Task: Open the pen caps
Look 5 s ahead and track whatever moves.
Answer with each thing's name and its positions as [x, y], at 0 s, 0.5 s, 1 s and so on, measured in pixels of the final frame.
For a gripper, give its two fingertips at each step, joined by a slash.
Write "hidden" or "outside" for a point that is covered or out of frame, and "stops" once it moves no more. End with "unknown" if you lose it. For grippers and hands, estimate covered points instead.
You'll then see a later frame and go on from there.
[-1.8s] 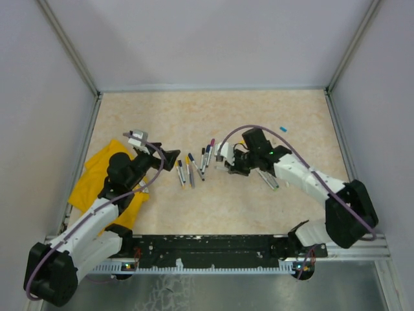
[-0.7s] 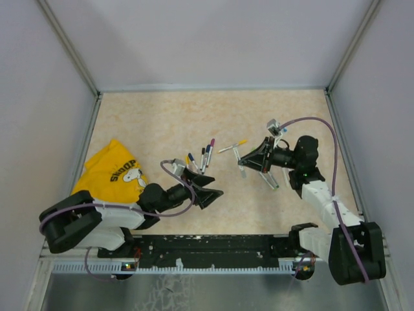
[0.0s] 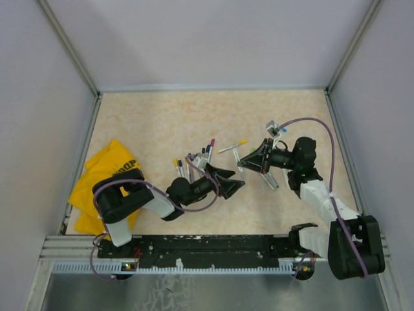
white pen with grey tip: [239, 163] [239, 163] [237, 163] [220, 171] [220, 186] [224, 195] [227, 199] [231, 197] [234, 194] stops
grey pen cap: [243, 174] [243, 174] [241, 174] [220, 185] [215, 199] [217, 206] [219, 209] [221, 205] [224, 198] [225, 195] [223, 191]
robot's left gripper: [235, 172]/[244, 181] [243, 172]/[247, 175] [243, 175]/[243, 175] [222, 187]/[222, 187] [214, 203]/[214, 203] [219, 211]/[219, 211] [220, 213]/[220, 213] [221, 213]/[221, 213] [217, 204]/[220, 213] [208, 179]/[213, 198] [198, 176]/[204, 193]
robot's right gripper: [238, 161]/[238, 161] [238, 161]/[238, 160] [237, 166]/[240, 160] [243, 174]/[245, 160] [250, 183]/[249, 165] [244, 193]/[237, 177] [237, 196]/[228, 183] [230, 197]/[228, 195] [237, 189]/[236, 187] stops

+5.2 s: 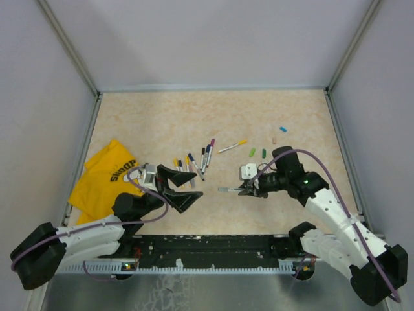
white pen with grey tip: [234, 190] [232, 180] [232, 178] [233, 176] stops
grey pen cap: [222, 189] [220, 178] [221, 175] [222, 172] [221, 172] [221, 171] [221, 172] [221, 171] [221, 170] stops
robot's left gripper: [196, 174]/[202, 191] [191, 172]/[197, 187] [195, 172]/[200, 185] [197, 173]/[202, 184] [199, 173]/[204, 183] [201, 174]/[206, 183] [203, 175]/[209, 183] [206, 175]/[212, 181] [211, 175]/[218, 179] [215, 173]/[223, 176] [219, 167]/[226, 169]
robot's right gripper: [238, 191]/[238, 189] [236, 182]/[236, 180] [238, 181]/[238, 179] [237, 180]/[238, 178] stops

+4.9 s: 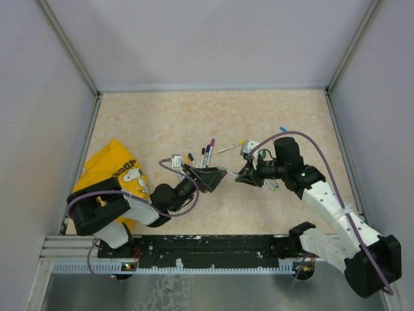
white pen with grey tip: [233, 173] [234, 173] [234, 172] [241, 176] [253, 182] [259, 185] stops
robot's left gripper: [218, 168]/[226, 170] [224, 165]/[226, 165] [216, 157]/[217, 157] [175, 149]/[176, 149] [173, 160]/[174, 160] [178, 167]/[179, 167] [180, 169]/[181, 169] [185, 172]/[186, 173] [193, 174]/[194, 174] [207, 177]/[208, 178] [226, 172]/[227, 172]
robot's right gripper: [236, 178]/[236, 176] [236, 178]/[236, 176] [234, 176]/[235, 174] [245, 179]/[246, 178] [259, 184]/[260, 182] [260, 187]/[262, 185] [260, 187]/[263, 184] [259, 187]/[263, 183] [259, 181]/[263, 176] [259, 178]/[264, 173] [266, 172]/[271, 167]

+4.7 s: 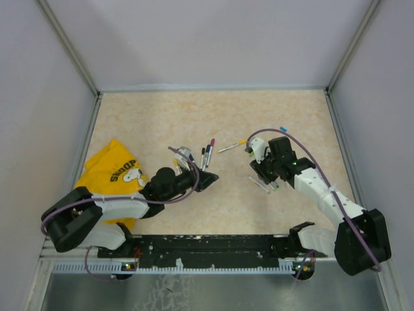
robot's left gripper: [216, 175]/[218, 176] [232, 168]/[234, 168] [242, 162]/[243, 163] [236, 157]/[244, 160] [222, 136]/[235, 144] [214, 128]/[227, 140] [217, 133]/[228, 147] [218, 134]/[228, 147] [219, 135]/[228, 148] [222, 139]/[229, 148] [225, 143]/[229, 149]
robot's right gripper: [260, 177]/[265, 171] [268, 170]/[274, 165] [272, 168]/[278, 164] [272, 168]/[278, 163] stops

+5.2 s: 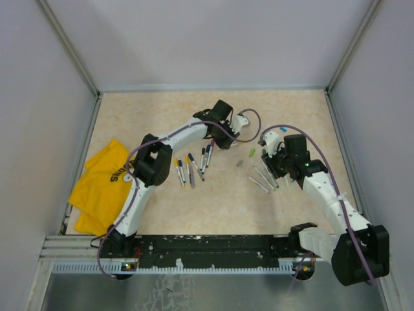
white pen with yellow cap: [232, 146] [227, 147] [222, 148] [217, 148] [210, 157] [210, 162] [214, 166] [217, 169] [219, 172] stops
robot's left gripper: [226, 145]/[228, 148] [226, 148]/[226, 148] [223, 142]/[223, 142] [213, 154]/[213, 154] [207, 164]/[207, 164] [208, 169]/[208, 169] [214, 172]/[214, 172] [216, 176]/[216, 176] [219, 178]/[219, 178] stops
robot's right gripper: [269, 169]/[275, 164] [269, 169]/[274, 165] [264, 170]/[269, 165] [254, 167]/[258, 162] [242, 169]/[245, 163] [237, 168]/[240, 163] [235, 166]/[238, 160] [234, 166]/[236, 161] [233, 168]/[235, 162] stops

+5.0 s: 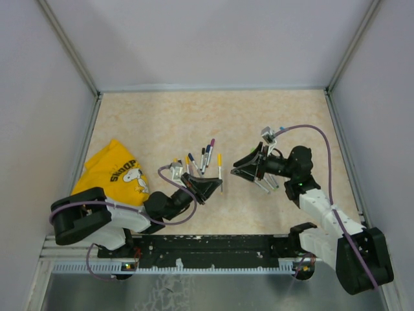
white pen with yellow cap: [221, 173] [222, 174] [223, 175] [227, 175] [230, 174] [231, 174] [235, 172] [236, 176] stops
robot's left gripper: [221, 180]/[221, 180] [222, 181]/[222, 181] [223, 182]/[223, 182] [229, 182]/[229, 182] [232, 180]/[232, 180] [226, 181]/[233, 188] [210, 173]/[220, 190] [203, 165]/[213, 180] [210, 161]/[217, 176] [224, 157]/[230, 164] [235, 162]/[238, 164]
robot's right gripper: [231, 170]/[233, 164] [230, 171]/[232, 165] [230, 172]/[232, 166] [229, 173]/[231, 167] [226, 173]/[227, 172] [228, 173]/[228, 173] [232, 172]/[232, 171] [232, 176]/[233, 175] stops

